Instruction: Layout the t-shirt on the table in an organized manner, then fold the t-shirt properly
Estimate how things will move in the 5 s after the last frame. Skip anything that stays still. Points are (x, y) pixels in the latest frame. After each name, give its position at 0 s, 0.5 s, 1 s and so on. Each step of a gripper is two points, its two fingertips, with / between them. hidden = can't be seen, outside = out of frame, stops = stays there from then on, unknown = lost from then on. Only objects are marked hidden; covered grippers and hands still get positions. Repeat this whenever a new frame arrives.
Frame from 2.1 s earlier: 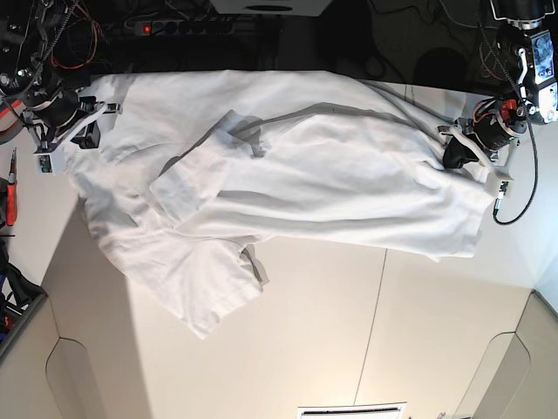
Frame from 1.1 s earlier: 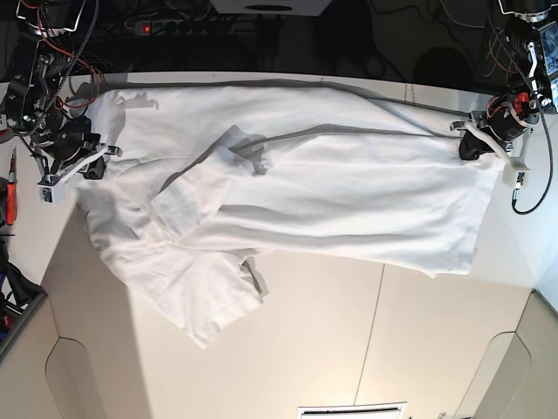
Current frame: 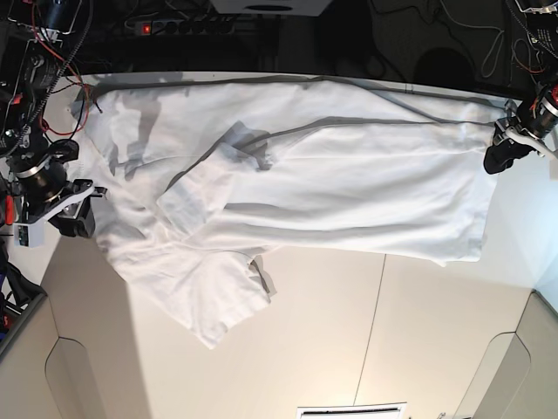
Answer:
robot's left gripper: (490, 161)/(483, 163) (491, 162)/(481, 165) (493, 170)/(483, 173) (532, 233)/(520, 239) (494, 228)/(486, 238) (482, 233)/(475, 242) (462, 238)/(450, 246) (479, 248)/(465, 254) (483, 237)/(466, 246) (465, 241)/(450, 248) (478, 252)/(477, 253)
robot's right gripper: (88, 233)/(75, 231) (110, 289)/(87, 279) (117, 269)/(115, 269) (118, 275)/(116, 274) (118, 275)/(116, 274) (118, 277)/(116, 276) (118, 277)/(117, 276) (118, 277)/(117, 276) (118, 277)/(117, 276) (118, 277)/(116, 276) (119, 283)/(117, 282)

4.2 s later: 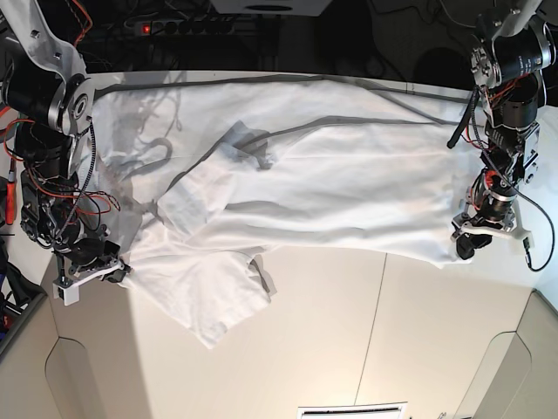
white t-shirt: (269, 186) (272, 186) (274, 187) (282, 179) (290, 165) (284, 147) (282, 148) (282, 148) (283, 148) (284, 148) (287, 147)
robot's left gripper: (470, 239)/(452, 249) (457, 242)/(456, 243) (487, 247)/(486, 248) (504, 230)/(503, 230) (536, 186)/(536, 186) (520, 164)/(519, 165) (525, 165)/(518, 170) (526, 168)/(520, 173) (523, 172)/(517, 178) stops
robot's right gripper: (118, 277)/(117, 276) (118, 277)/(116, 276) (120, 292)/(119, 292) (102, 262)/(100, 261) (89, 217)/(87, 217) (74, 189)/(72, 189) (79, 193)/(69, 192) (60, 233)/(54, 233) (127, 254)/(110, 253) (169, 240)/(168, 240) (173, 259)/(172, 259)

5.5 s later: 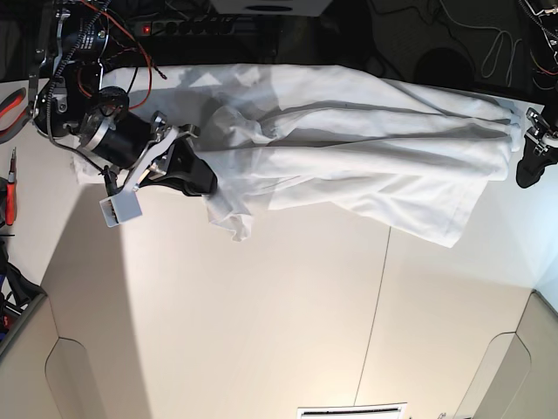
robot's left gripper: (523, 173)/(517, 178) (523, 173)/(517, 178) (523, 173)/(517, 178) (526, 192)/(521, 198) (437, 226)/(437, 226) (284, 182)/(283, 182) (278, 157)/(277, 157) (317, 198)/(316, 197) (509, 234)/(493, 236) (500, 192)/(482, 197) (497, 162)/(483, 168)
robot's right gripper: (209, 190)/(208, 190) (277, 152)/(276, 152) (273, 130)/(272, 130) (285, 157)/(271, 169) (176, 189)/(176, 189) (131, 143)/(131, 143) (124, 136)/(124, 136) (116, 136)/(116, 136) stops

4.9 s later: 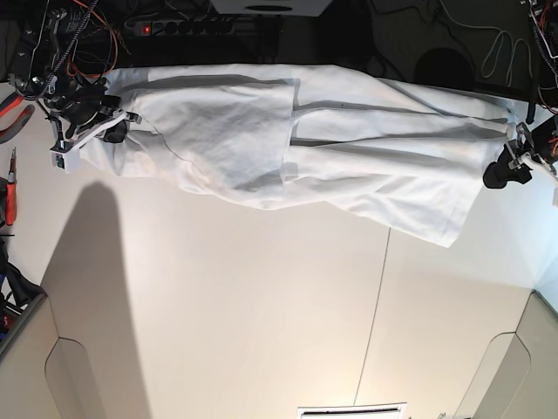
white t-shirt: (301, 140) (301, 140) (310, 144) (318, 149) (305, 151) (272, 148) (269, 147) (269, 147) (262, 146) (253, 145) (242, 138)
robot's left gripper: (499, 169)/(485, 175) (487, 143)/(472, 148) (459, 150)/(457, 151) (495, 177)/(494, 178) (341, 170)/(339, 169) (264, 156)/(250, 142) (418, 234)/(393, 226) (412, 231)/(388, 230) (380, 223)/(378, 223) (345, 202)/(344, 202) (226, 123)/(225, 122)
robot's right gripper: (117, 139)/(116, 139) (117, 139)/(116, 139) (117, 140)/(117, 140) (135, 183)/(135, 183) stops

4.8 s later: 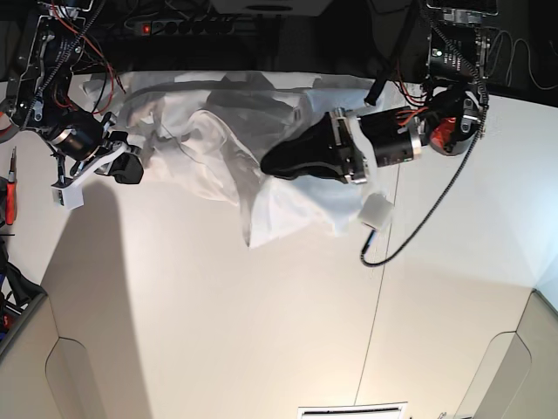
white t-shirt: (248, 145) (235, 127) (234, 126) (233, 125) (232, 125) (232, 125) (226, 126) (223, 147) (228, 159) stops
robot's left gripper: (269, 156)/(268, 155) (219, 125)/(212, 116) (274, 196)/(262, 181) (251, 119)/(251, 119) (175, 76)/(175, 75) (245, 183)/(245, 182) (242, 129)/(242, 129) (245, 165)/(244, 164) (259, 177)/(258, 177) stops
robot's right gripper: (135, 180)/(135, 180) (135, 179)/(135, 179) (143, 186)/(143, 186) (142, 191)/(142, 191) (143, 191)/(142, 191) (143, 191)/(142, 191) (142, 191)/(142, 191) (142, 191)/(142, 191) (135, 228)/(112, 225) (50, 193)/(30, 186) (98, 159)/(78, 149)

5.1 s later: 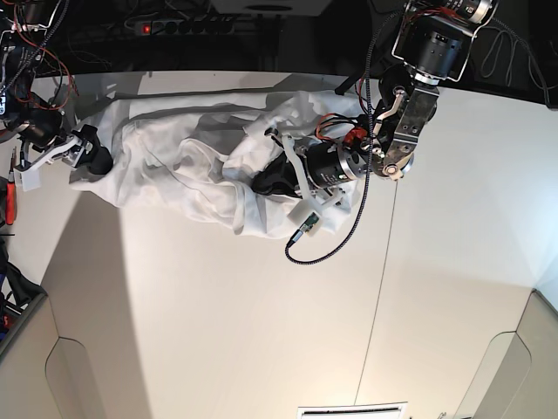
white t-shirt: (229, 159) (229, 159) (230, 159) (232, 159) (239, 159) (245, 166) (268, 166) (290, 166) (303, 166) (301, 166) (297, 167)
robot's left gripper: (259, 177)/(258, 176) (259, 177)/(258, 176) (259, 177)/(258, 176) (258, 179)/(257, 179) (231, 197)/(230, 197) (288, 179)/(287, 178) (308, 154)/(307, 153) (311, 139)/(311, 139) (314, 152)/(313, 151) (362, 206)/(361, 206) (356, 216)/(356, 216)
robot's right gripper: (106, 161)/(84, 152) (118, 161)/(98, 153) (127, 157)/(107, 149) (128, 150)/(118, 146) (125, 145)/(122, 145) (118, 168)/(116, 168) (131, 192)/(129, 192) (251, 215)/(248, 215) (326, 188)/(322, 190) (310, 192)/(305, 194) (297, 192)/(292, 194)

